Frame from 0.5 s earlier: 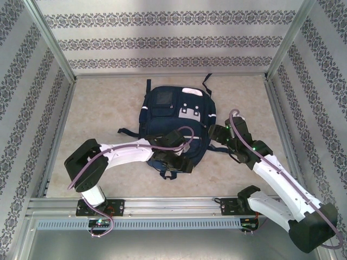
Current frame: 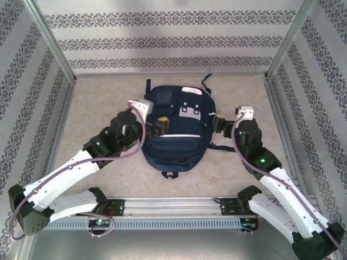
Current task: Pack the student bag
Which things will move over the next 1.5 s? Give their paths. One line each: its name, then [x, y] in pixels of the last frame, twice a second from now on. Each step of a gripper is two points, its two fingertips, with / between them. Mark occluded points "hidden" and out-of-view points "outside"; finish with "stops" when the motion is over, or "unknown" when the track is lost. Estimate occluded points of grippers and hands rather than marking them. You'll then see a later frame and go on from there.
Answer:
robot's left gripper: [146, 111]/[166, 120] [97, 131]/[116, 129] [102, 126]/[120, 125] [102, 124]/[120, 124]
robot's right gripper: [219, 116]/[240, 117] [230, 120]/[250, 121] [228, 122]/[246, 124] [225, 116]/[243, 116]

